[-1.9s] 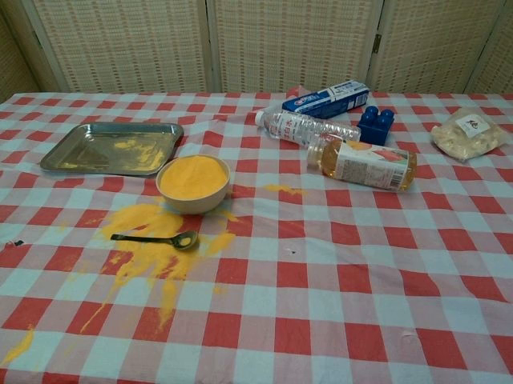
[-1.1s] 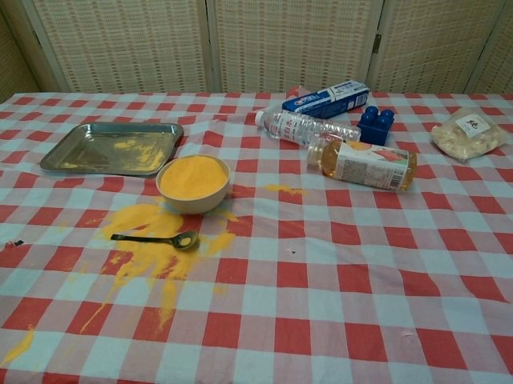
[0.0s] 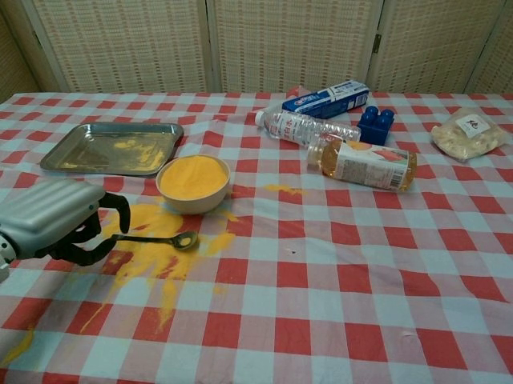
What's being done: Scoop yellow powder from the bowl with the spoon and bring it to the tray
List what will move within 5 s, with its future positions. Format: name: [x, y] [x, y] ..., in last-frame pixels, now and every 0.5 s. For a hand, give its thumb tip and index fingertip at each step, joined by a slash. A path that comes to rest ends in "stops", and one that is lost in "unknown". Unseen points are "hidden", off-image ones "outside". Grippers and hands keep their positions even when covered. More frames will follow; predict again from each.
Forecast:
dark metal spoon: [159, 240] [159, 240] [159, 240] [159, 244] [159, 244] [159, 244] [155, 246] [148, 244] [138, 217] [160, 135] [170, 159]
five-fingered robot hand: [114, 241]/[125, 231] [145, 244]/[155, 234] [149, 242]/[159, 231] [150, 246]/[154, 241] [151, 249]/[159, 239] [150, 250]/[157, 242] [148, 249]/[152, 243] [142, 244]/[146, 239] [131, 218]/[135, 214] [154, 137]/[157, 131] [159, 162]/[164, 157]

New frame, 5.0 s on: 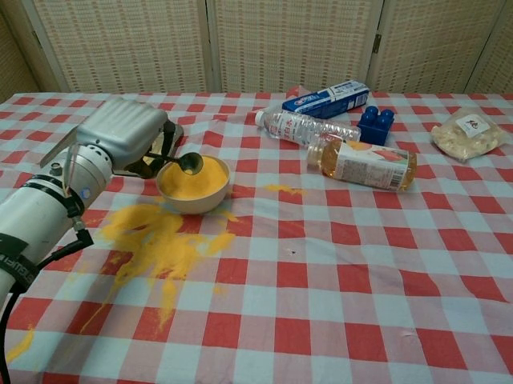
dark metal spoon: [170, 159] [171, 170] [171, 177] [173, 184] [186, 193] [189, 195] stops
five-fingered robot hand: [159, 162]/[164, 157] [155, 168]/[164, 160] [147, 174]/[159, 166] [140, 186]/[155, 181] [152, 201]/[169, 196] [160, 207]/[177, 200] [167, 212]/[184, 206] [176, 205]/[193, 185] [186, 226]/[200, 200] [194, 222]/[202, 200] [195, 223]/[201, 206]

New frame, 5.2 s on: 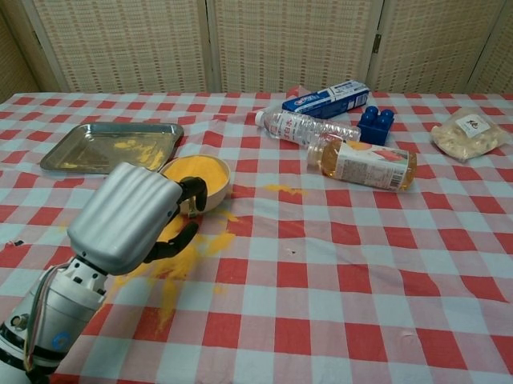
dark metal spoon: [191, 195] [191, 195] [191, 195] [191, 195] [192, 195] [196, 182] [202, 158] [194, 161] [189, 170] [179, 167] [180, 164]
five-fingered robot hand: [196, 225]/[200, 209] [194, 219]/[195, 209] [192, 216]/[192, 209] [192, 216]/[192, 210] [192, 212]/[191, 207] [192, 187]/[191, 182] [192, 153]/[190, 146] [179, 139]/[177, 132] [175, 139]/[173, 133] [166, 137]/[162, 131] [167, 136]/[164, 131]

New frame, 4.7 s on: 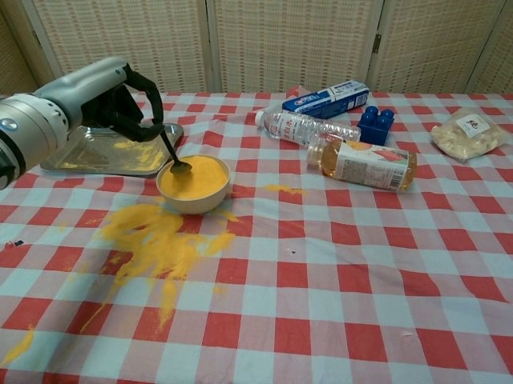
dark metal spoon: [174, 155] [183, 169] [180, 170] [177, 157] [177, 149] [178, 155] [182, 172] [187, 152] [187, 152] [185, 162] [189, 168]
five-fingered robot hand: [161, 127]/[158, 122] [170, 143]/[167, 137] [165, 143]/[162, 138] [162, 134]/[159, 129] [163, 130]/[159, 125] [164, 138]/[161, 133] [165, 154]/[161, 148] [166, 134]/[162, 128] [168, 138]/[165, 133] [168, 153]/[166, 148] [168, 153]/[165, 147]

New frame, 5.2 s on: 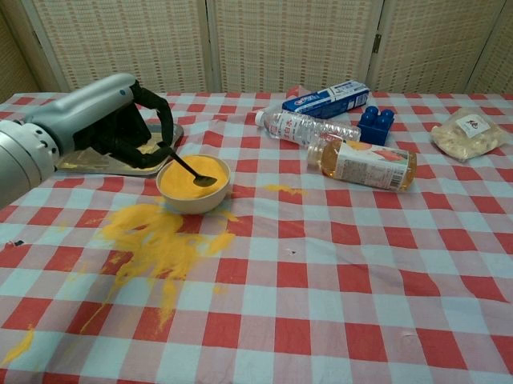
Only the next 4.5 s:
dark metal spoon: [191, 170] [185, 178] [170, 164] [175, 159] [179, 153] [169, 141] [162, 122] [141, 111] [124, 123] [114, 148]
five-fingered robot hand: [168, 150]/[166, 144] [159, 157]/[157, 152] [145, 142]/[142, 135] [151, 140]/[148, 134] [147, 130]/[144, 125] [133, 119]/[128, 114] [126, 101]/[121, 96] [108, 93]/[104, 88] [99, 105]/[96, 101] [100, 108]/[99, 80]

